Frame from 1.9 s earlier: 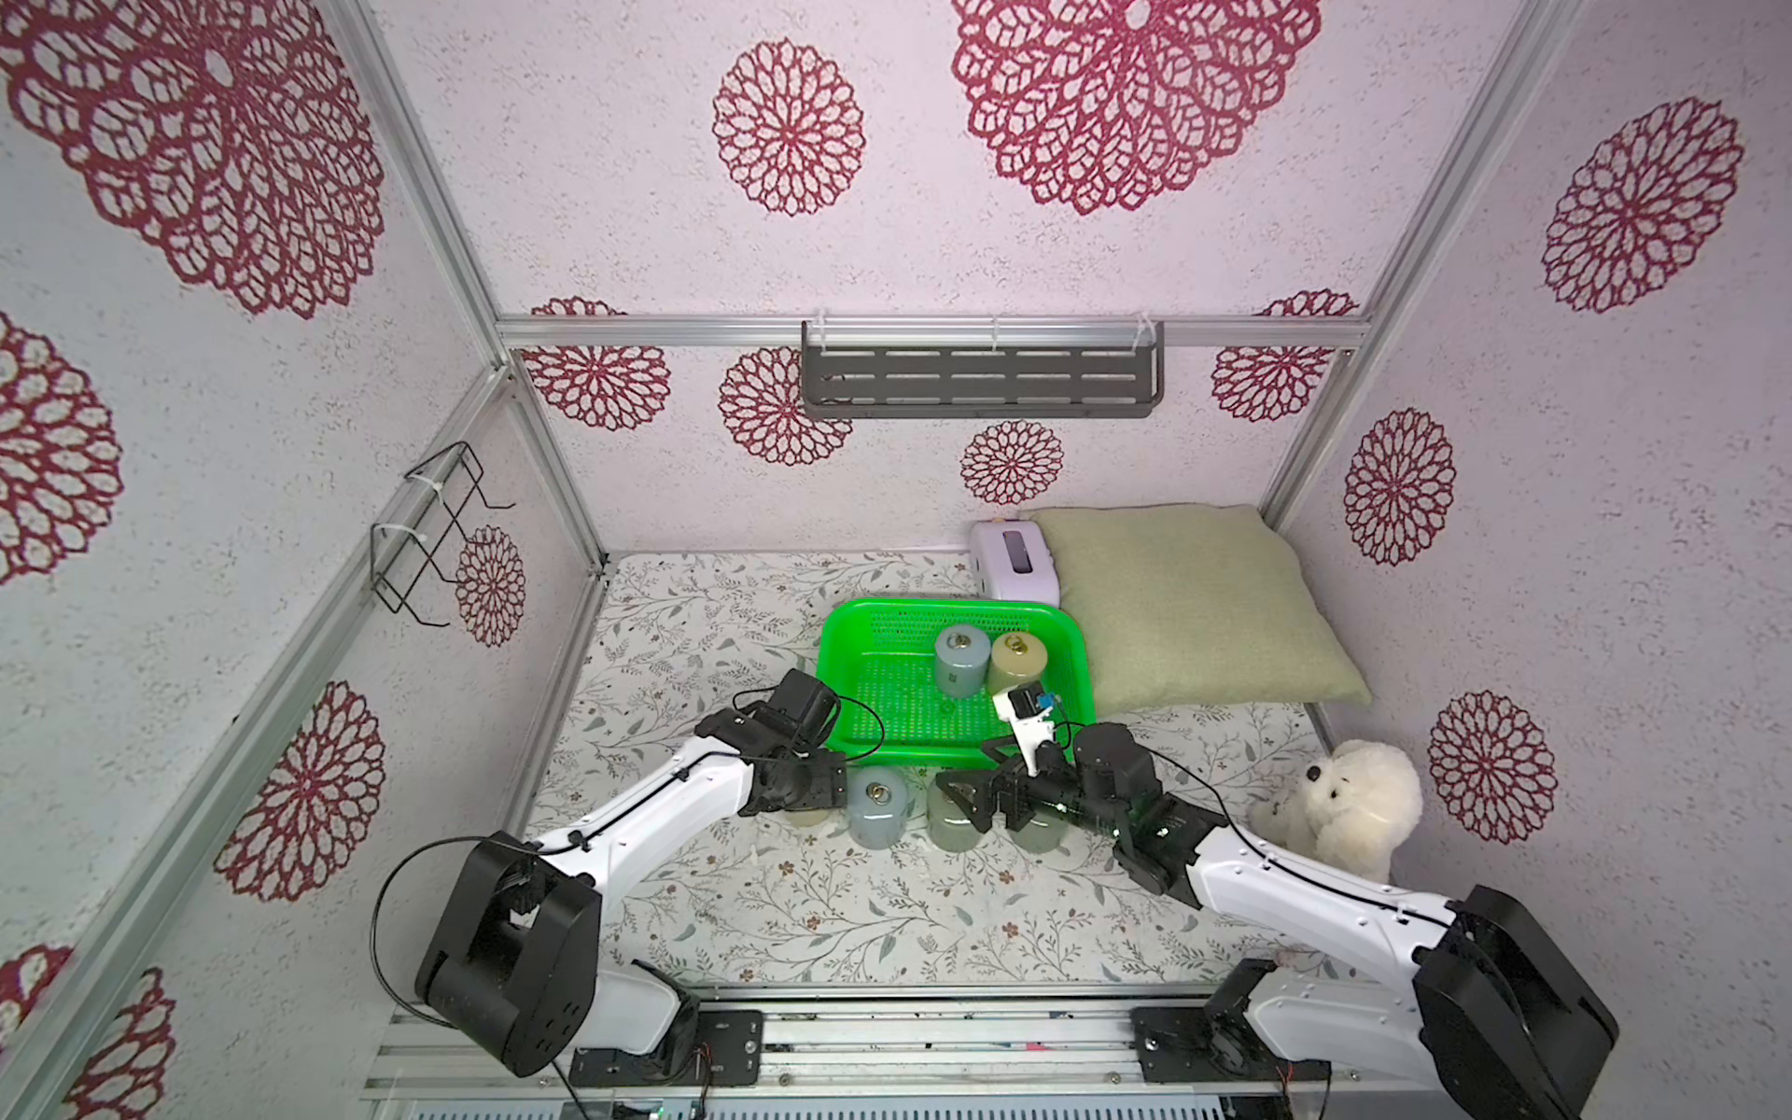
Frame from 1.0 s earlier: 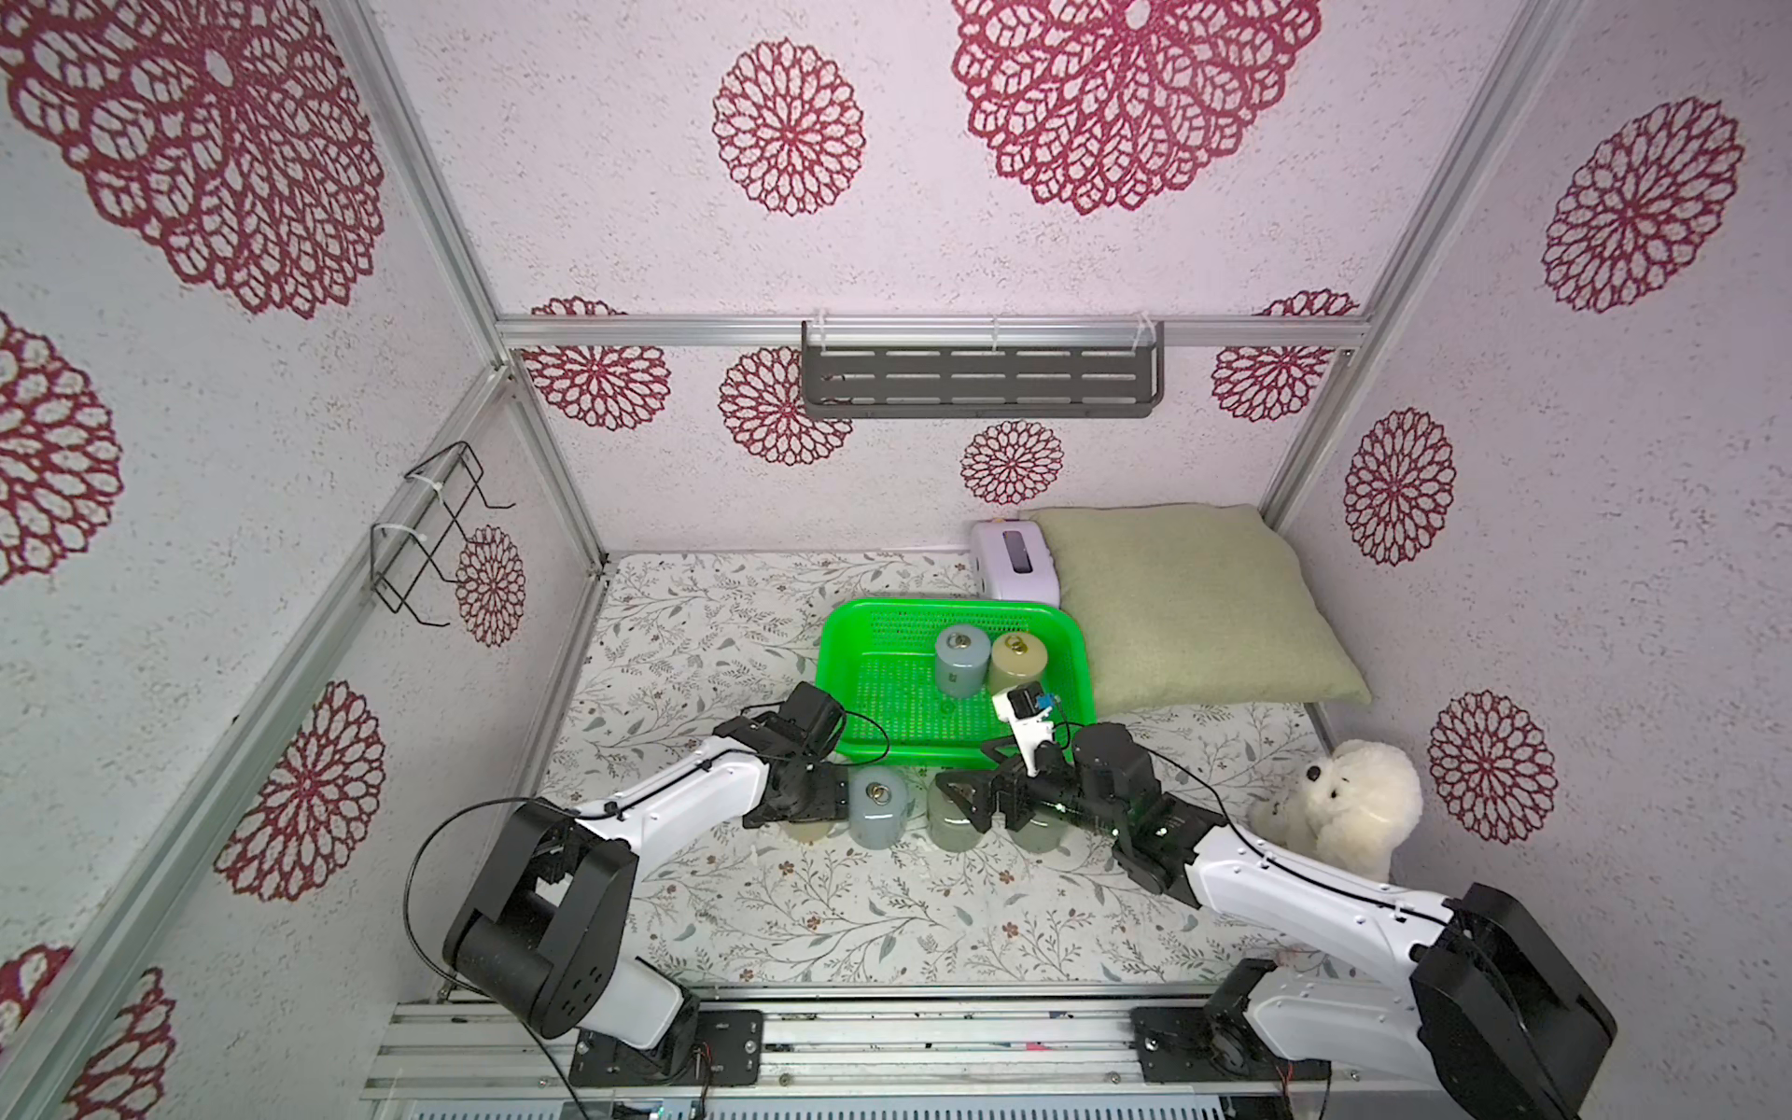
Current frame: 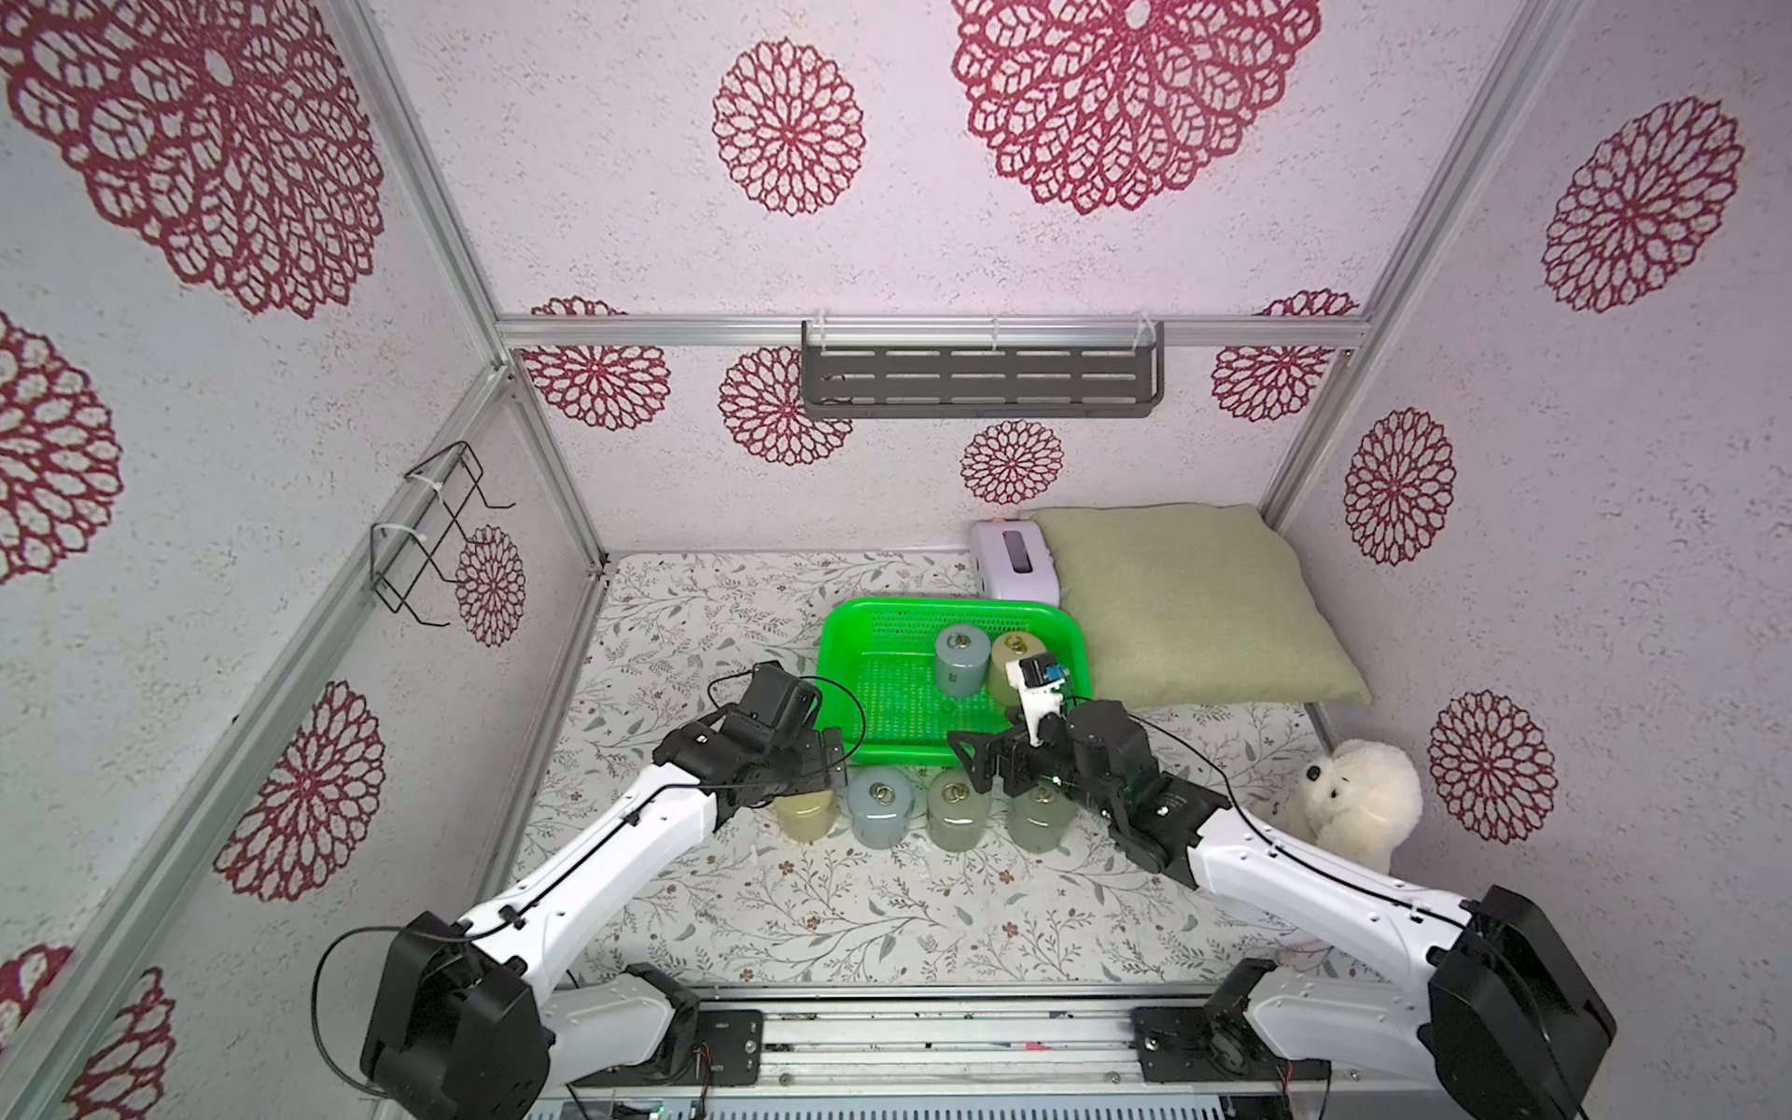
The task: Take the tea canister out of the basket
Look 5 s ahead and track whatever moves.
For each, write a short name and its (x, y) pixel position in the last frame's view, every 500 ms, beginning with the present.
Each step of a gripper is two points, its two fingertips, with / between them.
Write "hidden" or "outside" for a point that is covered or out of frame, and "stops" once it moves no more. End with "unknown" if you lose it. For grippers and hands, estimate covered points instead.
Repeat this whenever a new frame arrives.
yellow tea canister: (1016, 666) (1016, 666) (1016, 669) (1014, 672) (1023, 671) (1032, 670) (1050, 678) (1102, 752) (1118, 796) stops
robot's left gripper: (768, 772)/(840, 761) (807, 744)/(874, 731) (826, 735)/(891, 728) (825, 739)/(890, 734) (825, 739)/(890, 734) (826, 739)/(891, 735) (837, 743)/(902, 742) stops
robot's right gripper: (950, 737)/(1007, 713) (960, 655)/(1026, 649) (989, 648)/(1054, 642) (984, 671)/(1044, 663) (985, 666)/(1037, 659) (987, 676)/(1042, 668) (1021, 667)/(1084, 662) (1081, 746)/(1147, 748) (1086, 788)/(1150, 795) stops

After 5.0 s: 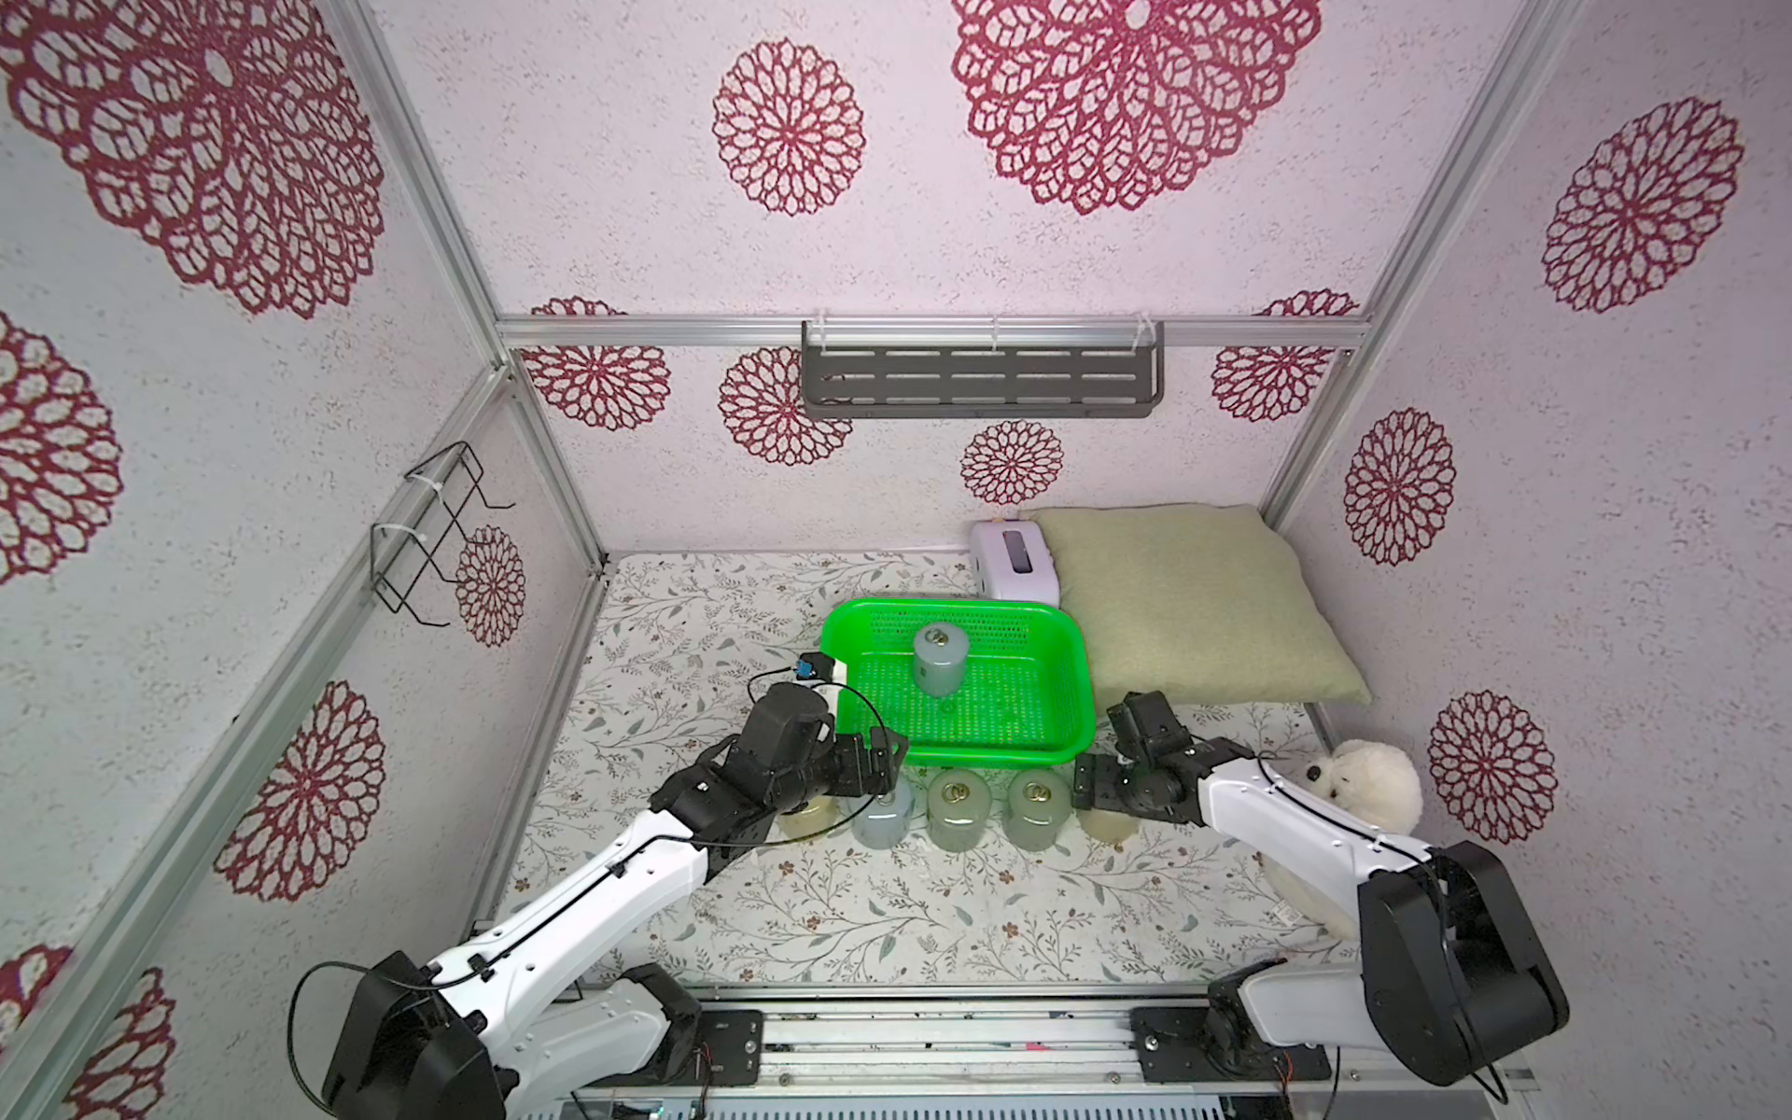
robot's left gripper: (842, 743)/(907, 745) (839, 743)/(905, 744) (835, 728)/(904, 726) (858, 677)/(930, 676) (885, 647)/(953, 653) (887, 650)/(951, 661) (908, 638)/(969, 651) (918, 645)/(977, 661) (917, 645)/(975, 664) (922, 647)/(973, 664) (905, 656)/(960, 670)
robot's right gripper: (1078, 787)/(1146, 798) (1081, 760)/(1154, 771) (1062, 711)/(1126, 718) (1038, 708)/(1091, 707) (1057, 714)/(1111, 715) (1060, 715)/(1117, 718) (1057, 718)/(1114, 721) (1057, 716)/(1113, 720) (1056, 716)/(1112, 720) (1055, 717)/(1111, 720) (1041, 722)/(1091, 719)

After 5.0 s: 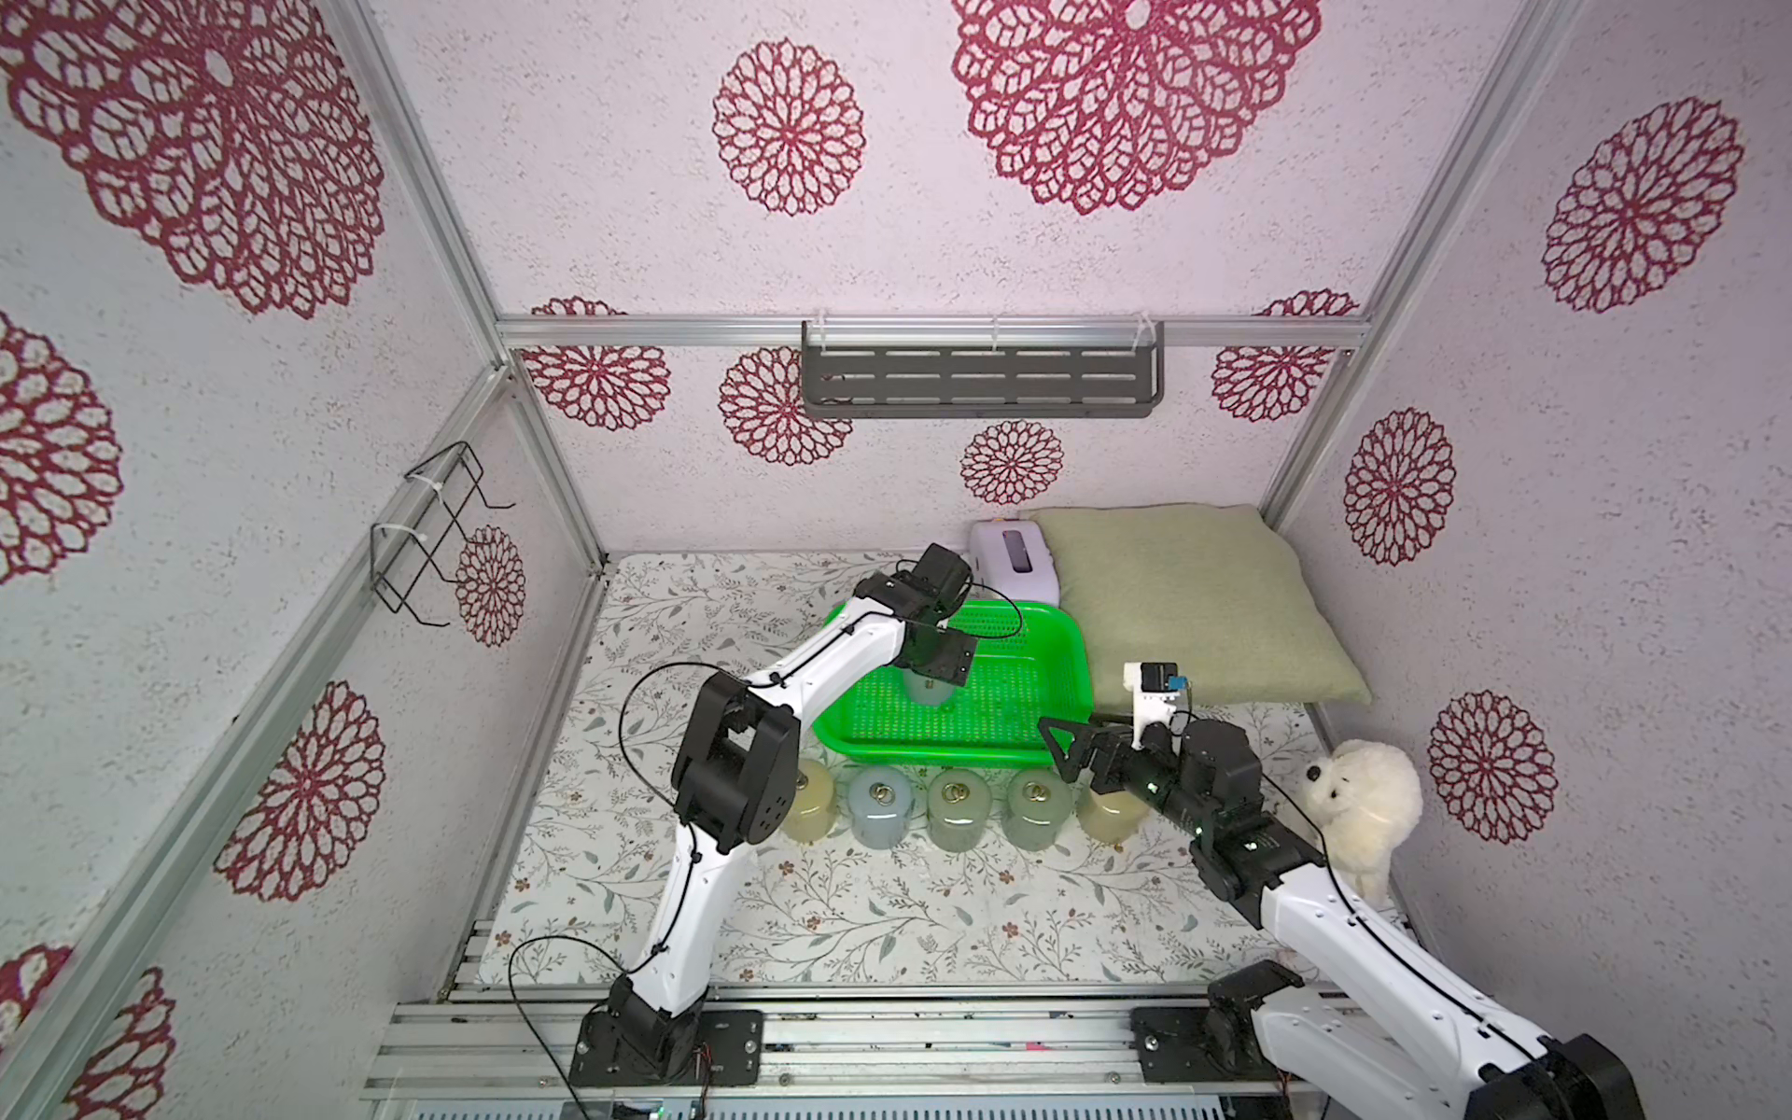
blue-grey tea canister: (932, 669) (879, 672) (788, 702) (731, 760) (729, 790) stops
robot's left gripper: (904, 654)/(959, 667) (854, 646)/(916, 654) (745, 692)/(812, 684) (687, 766)/(754, 742) (689, 797)/(751, 769) (691, 812)/(750, 782) (691, 811)/(756, 776) (683, 763)/(749, 722) (680, 659)/(748, 622) (599, 694)/(668, 662) (589, 708)/(657, 679)
robot's right gripper: (1039, 723)/(1088, 719) (988, 760)/(1033, 739) (965, 780)/(1006, 750) (948, 794)/(989, 758) (947, 795)/(989, 759) (947, 793)/(991, 758) (947, 793)/(991, 757) (977, 753)/(1033, 724) (1101, 657)/(1181, 666) (1156, 695)/(1233, 709) (1161, 699)/(1235, 713)

